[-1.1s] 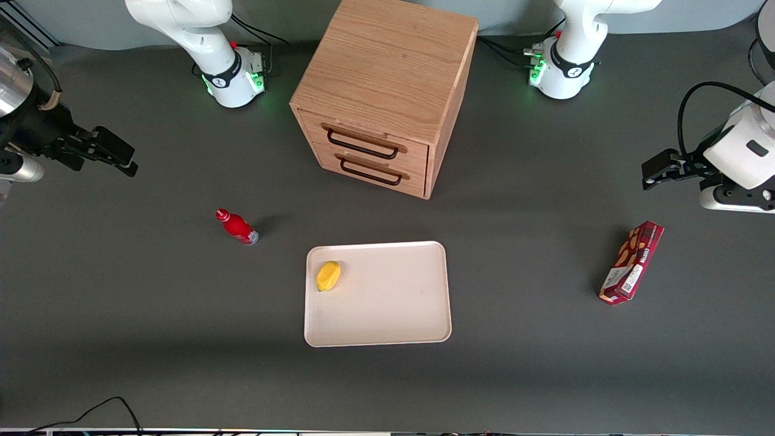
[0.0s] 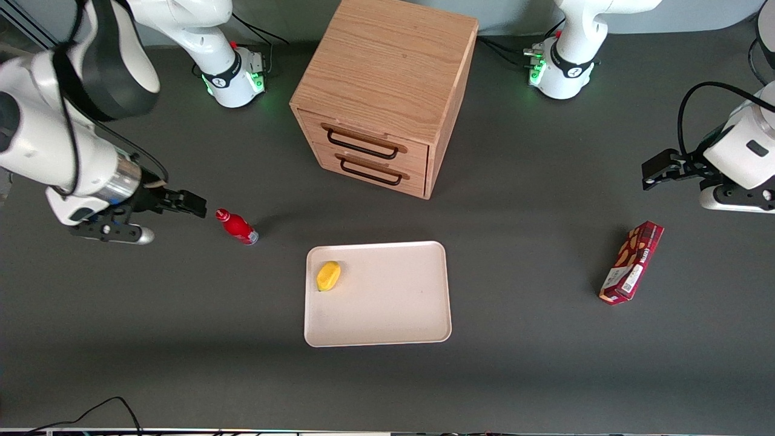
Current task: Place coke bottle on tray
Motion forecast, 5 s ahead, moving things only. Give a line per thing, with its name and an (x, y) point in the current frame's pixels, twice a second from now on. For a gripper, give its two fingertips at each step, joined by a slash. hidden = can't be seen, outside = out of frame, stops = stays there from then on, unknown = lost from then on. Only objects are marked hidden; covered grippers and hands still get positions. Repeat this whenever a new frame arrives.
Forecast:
red coke bottle: (239, 228) (239, 228) (239, 228) (230, 226) (223, 227) (245, 249) (304, 300) (323, 313) stops
gripper: (165, 210)/(204, 214) (206, 219)/(239, 222) (211, 218)/(242, 221) (223, 220)/(234, 221) (186, 207)/(199, 208) (220, 231)/(235, 232) (284, 295)/(296, 297) (305, 306)/(316, 309) (304, 308)/(319, 313) (275, 308)/(312, 318) (213, 254)/(256, 262)

